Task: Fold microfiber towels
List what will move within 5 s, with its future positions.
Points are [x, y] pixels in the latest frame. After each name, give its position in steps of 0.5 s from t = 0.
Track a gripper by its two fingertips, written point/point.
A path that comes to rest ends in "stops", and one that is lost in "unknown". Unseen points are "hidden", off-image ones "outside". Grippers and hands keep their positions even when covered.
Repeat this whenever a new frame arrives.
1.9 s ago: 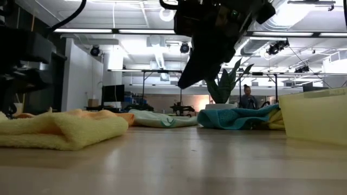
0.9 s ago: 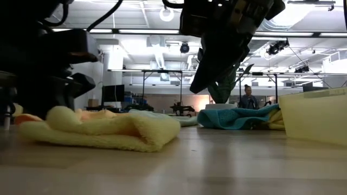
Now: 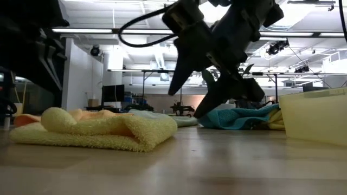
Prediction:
yellow microfiber towel: [97, 131] [97, 131] [95, 131] [99, 131] [139, 130] [182, 128] [165, 125] [153, 123] [150, 120] [143, 121] [139, 121]
robot's left gripper: [59, 84]/[59, 84] [60, 84]/[60, 84] [61, 84]/[61, 84] [61, 84]/[61, 84] [72, 76]/[72, 76] [108, 106]/[108, 106] [125, 128]/[125, 128] [125, 128]/[125, 128] [125, 128]/[125, 128] [125, 128]/[125, 128] [116, 112]/[116, 112]
robot's right gripper: [170, 97]/[193, 118] [150, 118]/[180, 136] [141, 116]/[163, 132] [152, 132]/[166, 141] [209, 141]/[209, 141] [213, 121]/[213, 121] [181, 105]/[181, 105] [161, 101]/[161, 101] [149, 93]/[157, 98] [136, 80]/[148, 92] [152, 88]/[156, 95]

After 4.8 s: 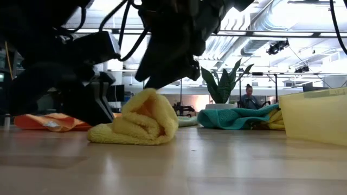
robot's left gripper: [116, 122]/[116, 122] [111, 114]/[111, 114] [113, 78]/[113, 78] [82, 34]/[82, 34] outside outside outside outside stops
robot's right gripper: [141, 82]/[148, 92] [171, 95]/[172, 99] [172, 89]/[172, 94] [186, 105]/[186, 105] [158, 90]/[158, 90] [147, 102]/[147, 102] [126, 113]/[126, 113] [124, 113]/[124, 113] [155, 107]/[155, 107] [142, 88]/[142, 88] [130, 100]/[130, 100]

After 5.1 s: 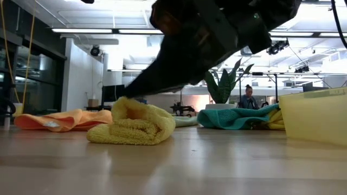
yellow microfiber towel: [134, 124] [133, 125] [132, 126] [134, 125] [134, 126] [136, 127] [138, 127] [145, 128] [168, 126] [180, 125] [180, 125]
robot's right gripper: [125, 96]/[125, 96] [102, 128]/[102, 128] [121, 94]/[121, 94] [148, 112]/[148, 112] [159, 109]/[159, 109] [144, 91]/[144, 91] [130, 114]/[130, 114] [160, 136]/[160, 136] [184, 120]/[184, 120] [221, 111]/[221, 111] [205, 108]/[208, 112]

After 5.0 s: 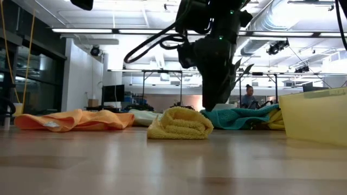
yellow microfiber towel: [180, 125] [180, 125] [180, 125] [179, 125] [181, 122] [219, 94] [269, 60] [328, 22] hidden hidden hidden
robot's right gripper: [205, 108]/[208, 112] [201, 105]/[209, 114] [187, 119]/[205, 134] [179, 124]/[194, 137] [185, 130]/[185, 130] [212, 95]/[212, 95] [261, 24]/[261, 24] outside outside outside outside

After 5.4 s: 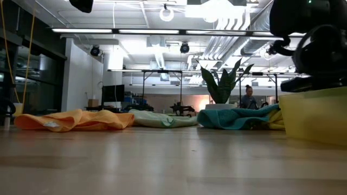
robot's left gripper: outside outside outside outside outside outside outside outside outside [109, 12]/[109, 12] [94, 49]/[84, 46]
robot's right gripper: outside outside/[345, 127] outside/[330, 103] outside outside [329, 109]/[329, 109] [335, 113]/[335, 113] [226, 23]/[226, 23] [193, 15]/[193, 15] [191, 14]/[191, 14] [191, 19]/[191, 19]

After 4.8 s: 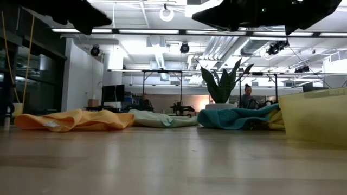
orange microfiber towel: [75, 121] [75, 121] [75, 121] [75, 120] [77, 115] [80, 110] [118, 91] [122, 94] [103, 112] [106, 120] [107, 120]
robot's left gripper: [109, 17]/[104, 13] [68, 88]/[53, 91] [68, 113]/[58, 118] [68, 117]/[60, 121] [64, 125]/[59, 128] [79, 86]/[79, 86] [130, 2]/[130, 2] outside [70, 64]/[70, 64] [81, 87]/[81, 87] [86, 83]/[86, 83]
robot's right gripper: [191, 17]/[191, 17] [191, 21]/[191, 21] [191, 22]/[191, 22] [191, 22]/[191, 22] [191, 22]/[191, 22] [191, 22]/[191, 22] [192, 24]/[192, 24] [192, 25]/[192, 25] [193, 30]/[193, 30] [195, 57]/[192, 60] [176, 112]/[171, 108]

